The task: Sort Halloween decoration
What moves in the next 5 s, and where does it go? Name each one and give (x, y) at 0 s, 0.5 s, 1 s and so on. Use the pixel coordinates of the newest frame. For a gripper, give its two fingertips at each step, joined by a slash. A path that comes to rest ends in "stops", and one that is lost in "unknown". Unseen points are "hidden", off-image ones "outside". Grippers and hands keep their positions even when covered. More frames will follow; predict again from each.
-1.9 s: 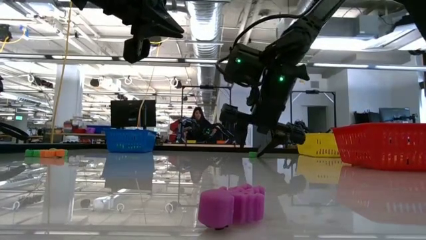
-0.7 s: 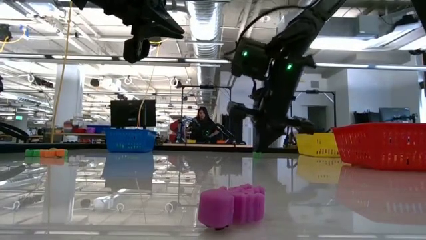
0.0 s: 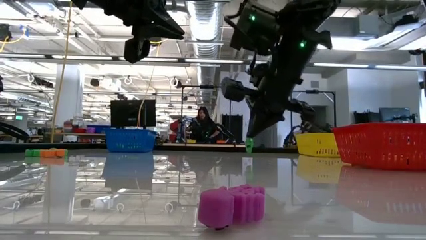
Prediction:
green toy decoration: (249, 145) (203, 111) (178, 75) (161, 151) (161, 151) (162, 151) (163, 151) (159, 152) (135, 103) (127, 105) hidden
robot's left gripper: (183, 35)/(183, 33) (190, 11)/(190, 9) outside outside outside outside outside outside outside outside outside
robot's right gripper: (247, 134)/(247, 134) (205, 99)/(205, 99) (183, 67)/(183, 67) (132, 86)/(132, 86) (134, 87)/(142, 94) (149, 131)/(166, 135) (151, 148)/(166, 153) (152, 169)/(152, 169) (140, 98)/(140, 98) (127, 98)/(127, 98) (135, 123)/(135, 123)

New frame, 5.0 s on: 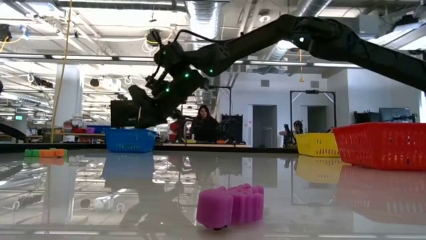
orange toy decoration: hidden hidden hidden hidden hidden hidden hidden hidden hidden (5, 91) (255, 81)
robot's left gripper: outside outside outside outside outside outside outside outside outside outside (284, 74)/(284, 72)
robot's right gripper: (135, 123)/(135, 123) (130, 115)/(142, 121) (222, 84)/(232, 79) (252, 46)/(263, 42) (310, 40)/(323, 39) (343, 29)/(359, 35) (345, 25)/(361, 33) (345, 26)/(361, 33) (346, 26)/(361, 33) (346, 26)/(361, 33) (354, 21)/(368, 30)

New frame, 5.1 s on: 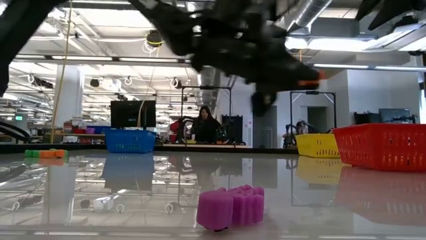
orange toy decoration: (313, 79) (377, 110) hidden hidden hidden hidden hidden hidden hidden hidden hidden
purple toy decoration: (230, 207) (230, 207) (230, 207) (230, 207) (230, 207) (230, 207) (230, 207) (229, 208) (282, 159) (369, 77) hidden
robot's left gripper: (316, 71)/(316, 69) (382, 99)/(383, 97) (373, 102)/(388, 77) (300, 82)/(311, 45) (341, 34)/outside (239, 90)/(316, 55) (223, 118)/(318, 77) (179, 180)/(271, 160) (261, 199)/(267, 198) (416, 33)/(416, 33) (323, 75)/(323, 75)
robot's right gripper: (358, 19)/(371, 28) (374, 10)/(386, 24) (374, 12)/(386, 25) (374, 15)/(386, 28) (364, 33)/(373, 46) (392, 4)/(387, 27) outside/(411, 18) outside/(419, 7) outside outside outside

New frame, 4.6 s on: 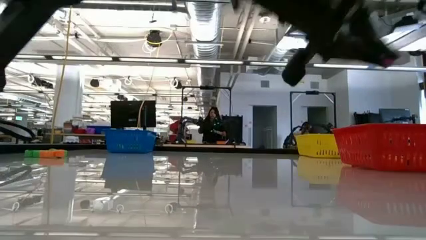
robot's left gripper: (392, 46)/(392, 46) (314, 79)/(314, 79) (315, 104)/(315, 104) (320, 123)/(321, 122) (319, 116)/(326, 104) (306, 62)/(306, 48) (207, 29)/(212, 18) outside outside outside outside
robot's right gripper: outside outside outside outside outside outside/(320, 0) outside (132, 13)/(135, 39) (65, 108)/(84, 115) (41, 140)/(65, 143) (46, 149)/(67, 151)

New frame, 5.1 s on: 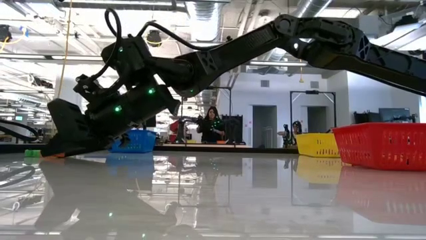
orange toy decoration: (52, 153) (66, 149) (81, 145) (122, 117) (210, 85) hidden (375, 79) hidden hidden hidden hidden
robot's right gripper: (50, 150)/(68, 151) (62, 162)/(66, 162) (70, 153)/(74, 154) (117, 108)/(120, 109) (231, 69)/(232, 70) (337, 40)/(339, 42) (387, 106)/(389, 108) (388, 96)/(394, 118) outside outside outside

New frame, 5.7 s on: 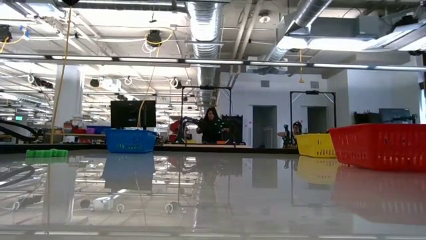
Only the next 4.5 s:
green toy decoration: hidden hidden (216, 53) (173, 69) hidden hidden hidden hidden hidden hidden
robot's left gripper: outside (134, 1)/outside outside outside outside outside outside outside stops
robot's right gripper: outside outside (241, 40)/(241, 44) (161, 53)/(162, 56) (129, 111)/(131, 112) (125, 106)/(137, 113) (216, 105)/(220, 109) (95, 64)/(106, 81) (50, 125)/(68, 130) (61, 142)/(78, 143)

